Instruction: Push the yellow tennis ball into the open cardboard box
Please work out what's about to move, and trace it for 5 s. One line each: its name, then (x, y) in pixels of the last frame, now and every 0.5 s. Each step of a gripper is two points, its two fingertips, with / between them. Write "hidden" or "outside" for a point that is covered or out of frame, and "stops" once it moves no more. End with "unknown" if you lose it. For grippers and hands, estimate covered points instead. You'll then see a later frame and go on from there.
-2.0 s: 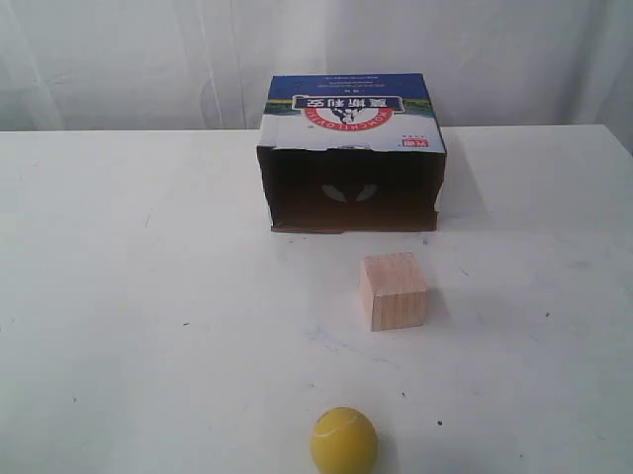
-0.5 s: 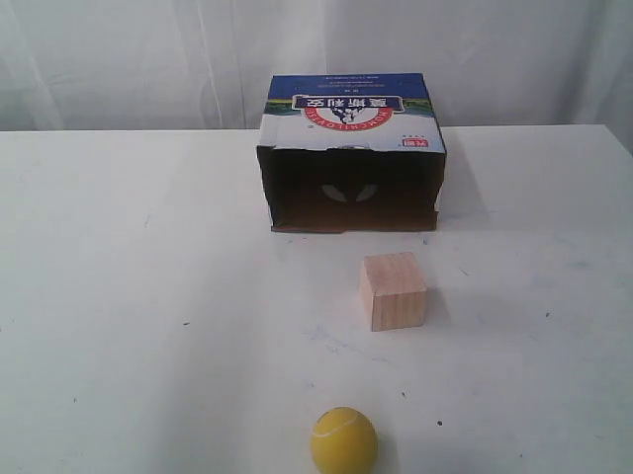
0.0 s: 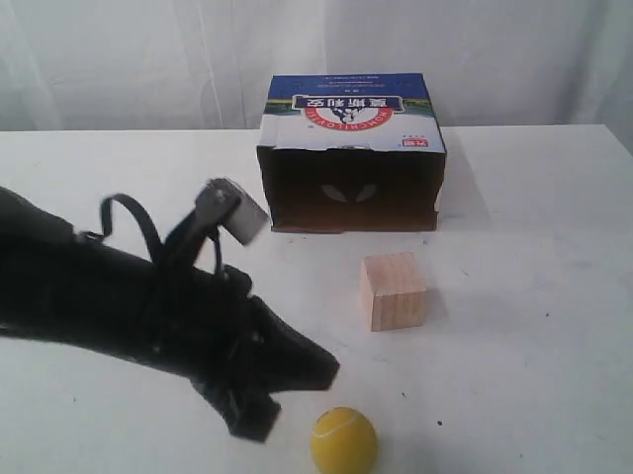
yellow tennis ball: (344, 440) (344, 440) (339, 422) (315, 377) (295, 344) (275, 313) (281, 310) (261, 306) (236, 299) (211, 295) (187, 302)
robot's left gripper: (333, 367)/(335, 369) (377, 466)/(380, 470) (352, 408)/(354, 411) (335, 317)/(337, 320) (327, 322)/(329, 325) (292, 265)/(294, 268) (322, 222)/(325, 224) (283, 325)/(286, 328) (281, 227)/(284, 230) (205, 242)/(207, 243) (207, 234)/(209, 235)

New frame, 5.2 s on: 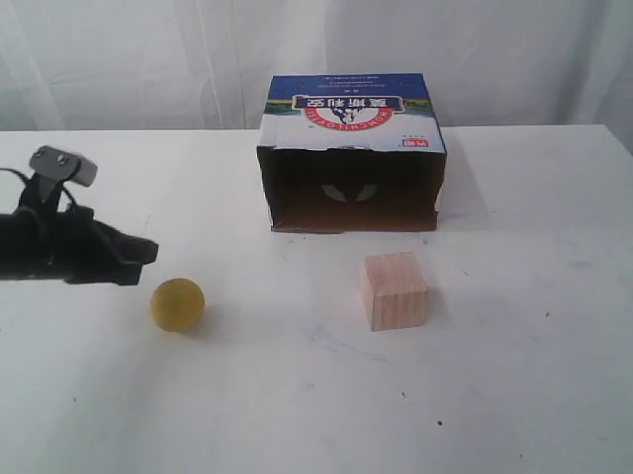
yellow tennis ball: (177, 305) (170, 312) (187, 320) (204, 316) (219, 302) (228, 280) (247, 269) (267, 258) (282, 238) (294, 234) (295, 238)
robot's left gripper: (153, 252)/(155, 253) (164, 286)/(166, 287) (187, 273)/(189, 273) (194, 294)/(195, 295) (251, 191)/(252, 191) (224, 248)/(226, 249) (264, 237)/(265, 238) (290, 177)/(292, 177) (275, 229)/(276, 229) (282, 247)/(283, 248) (322, 287)/(324, 289)

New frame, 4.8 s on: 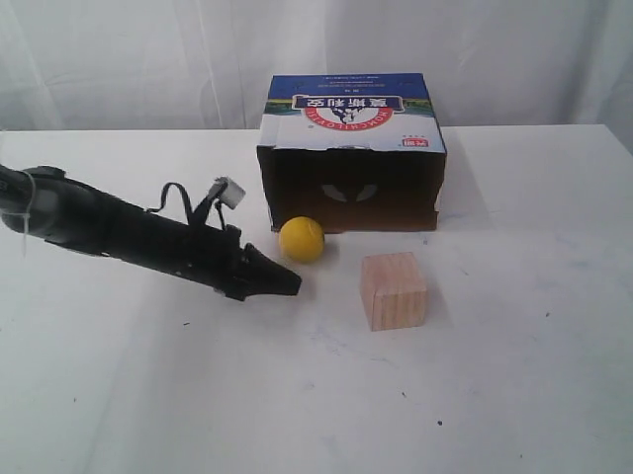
yellow tennis ball: (302, 240) (286, 234) (286, 231) (296, 234) (299, 238) (319, 194) hidden hidden (315, 169) (308, 174) (317, 161)
robot's left gripper: (303, 290)/(304, 291) (298, 325)/(299, 327) (242, 246)/(244, 247) (279, 265)/(280, 266) (299, 264)/(300, 265) (315, 191)/(316, 193) (278, 250)/(280, 251) (89, 210)/(92, 212) outside outside outside

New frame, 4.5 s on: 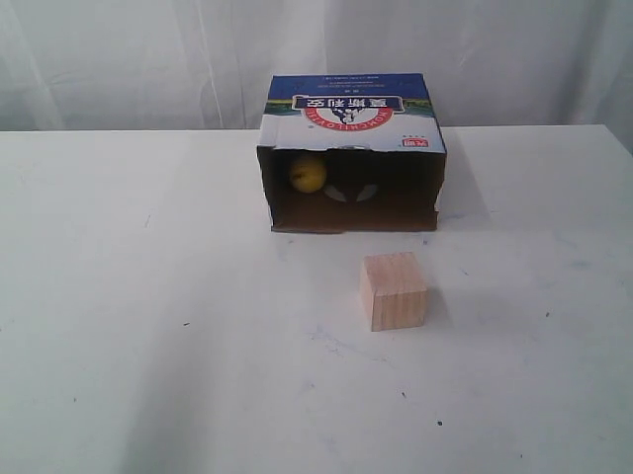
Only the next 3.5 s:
yellow tennis ball: (308, 174) (317, 161) (327, 149) (313, 145) (302, 156) (310, 161) (320, 160) (315, 154)

